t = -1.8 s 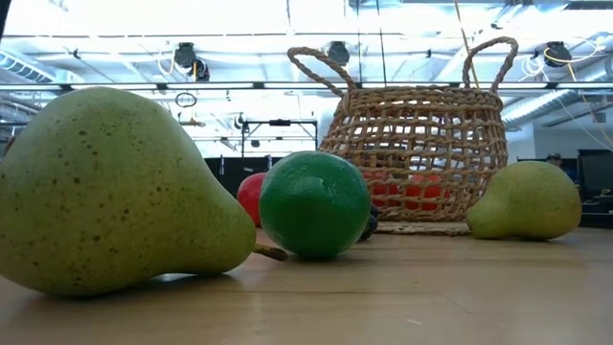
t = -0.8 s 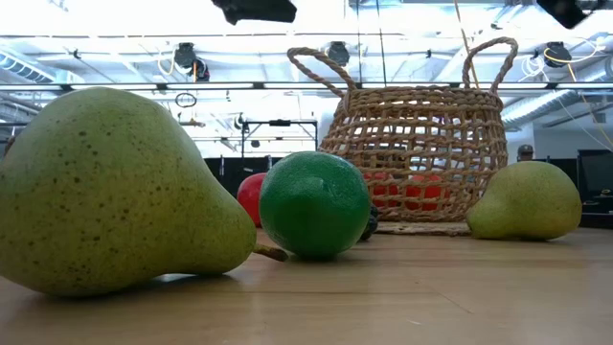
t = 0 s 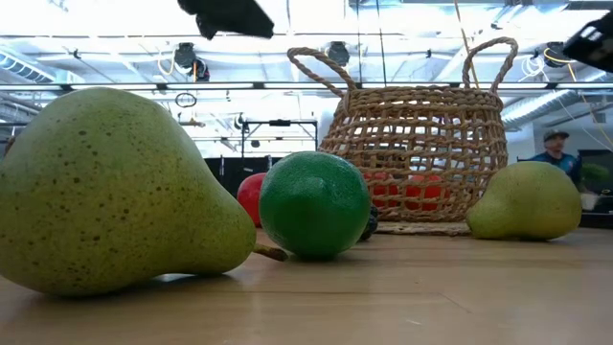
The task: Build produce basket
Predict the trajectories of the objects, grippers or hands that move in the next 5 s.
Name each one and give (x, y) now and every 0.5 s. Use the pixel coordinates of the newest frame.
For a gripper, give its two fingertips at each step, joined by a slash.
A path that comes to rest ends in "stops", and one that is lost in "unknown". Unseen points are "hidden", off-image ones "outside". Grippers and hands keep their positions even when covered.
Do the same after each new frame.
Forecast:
robot's left gripper: (274, 38)/(274, 31) (231, 58)/(228, 45) outside outside outside outside outside outside outside outside outside
robot's right gripper: outside (589, 58)/(587, 58) (578, 64)/(577, 64) (579, 60)/(578, 60) (579, 60)/(578, 60) stops

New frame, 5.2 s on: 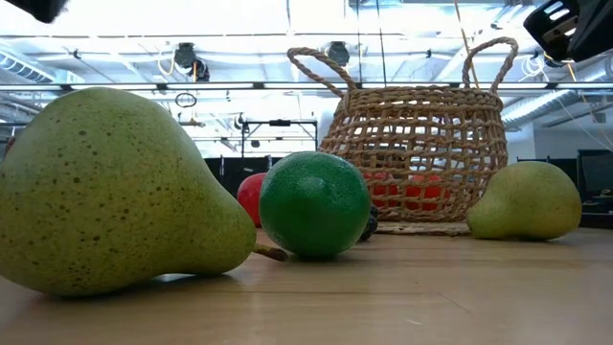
red apple: hidden hidden hidden (0, 163) (0, 164) (1, 141) hidden hidden hidden hidden hidden
robot's left gripper: outside outside outside outside outside outside (135, 27)/outside outside outside outside outside
robot's right gripper: (580, 55)/(579, 56) (579, 48)/(578, 49) (575, 40)/(574, 41) (575, 35)/(574, 36) (576, 37)/(574, 38) (576, 37)/(575, 38) (574, 37)/(573, 38) outside outside outside outside

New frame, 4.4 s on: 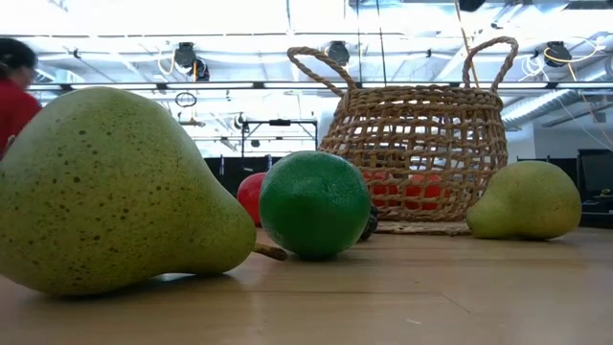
red apple: hidden hidden hidden hidden hidden hidden hidden hidden (405, 114) (397, 118) (404, 92)
robot's left gripper: outside outside outside outside outside outside (323, 13)/(328, 32) (314, 46)/(327, 56) (319, 39)/(332, 48) (328, 30)/(344, 34) (367, 19)/(378, 0)
robot's right gripper: outside outside outside outside outside outside outside (398, 40)/(414, 53) (399, 111)/(416, 113) (395, 113)/(408, 109) (402, 90)/(414, 88)

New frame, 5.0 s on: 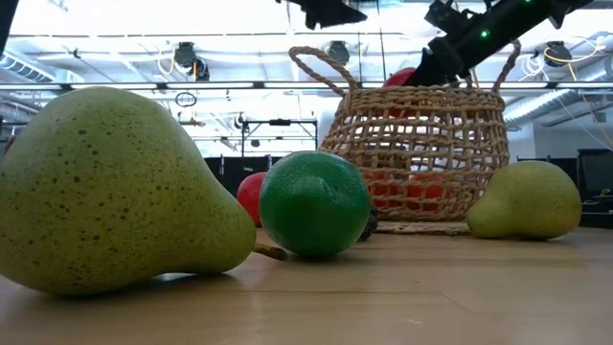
red apple: (404, 92) (404, 91) (403, 90) (403, 90) (402, 90) (403, 90) (401, 97) (443, 147) (465, 172) stops
round red fruit: (378, 191) (378, 191) (378, 191) (378, 191) (378, 191) (378, 191) (378, 191) (364, 190) (356, 190) stops
robot's left gripper: (367, 19)/(378, 0) (387, 41)/(387, 41) (398, 60)/(399, 60) (393, 71)/(394, 71) (384, 83)/(385, 83) (377, 85)/(378, 85) (406, 53)/(406, 53) (387, 87)/(388, 87) (388, 61)/(389, 60) (357, 40)/(358, 39) (348, 32)/(348, 32)
robot's right gripper: (402, 90)/(414, 88) (402, 91)/(413, 88) (401, 90)/(412, 87) (400, 91)/(412, 88) (398, 87)/(410, 85) (397, 85)/(409, 82) (395, 82)/(407, 81) (394, 79)/(405, 78) (400, 84)/(410, 78) (409, 43)/(416, 48) (430, 14)/(423, 37)

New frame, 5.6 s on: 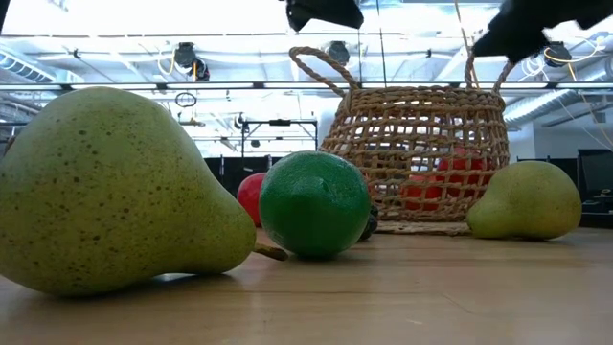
red apple: (263, 199) (263, 199) (263, 199) (263, 199) (263, 199) (263, 199) (263, 201) (262, 197) (283, 150) (327, 6) hidden
robot's left gripper: (361, 25)/(361, 24) (312, 109)/(312, 108) (250, 147)/(252, 148) (253, 173)/(261, 177) (251, 177)/(273, 175) (250, 182)/(276, 174) (251, 198)/(276, 190) (256, 194)/(282, 185) (279, 161)/(296, 141) (324, 16)/outside outside
robot's right gripper: (503, 34)/(481, 54) (535, 30)/(514, 53) (536, 3)/(509, 29) (488, 32)/(471, 43) (470, 45)/(456, 53) (470, 45)/(456, 53) (470, 45)/(456, 53) (471, 47)/(457, 56) (469, 42)/(455, 51) outside outside

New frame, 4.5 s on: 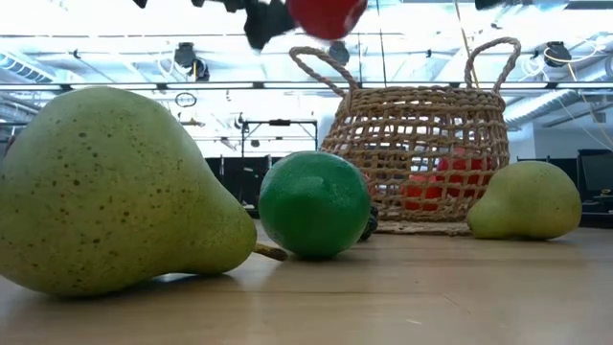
robot's left gripper: (324, 16)/outside outside outside outside outside outside outside outside outside outside outside

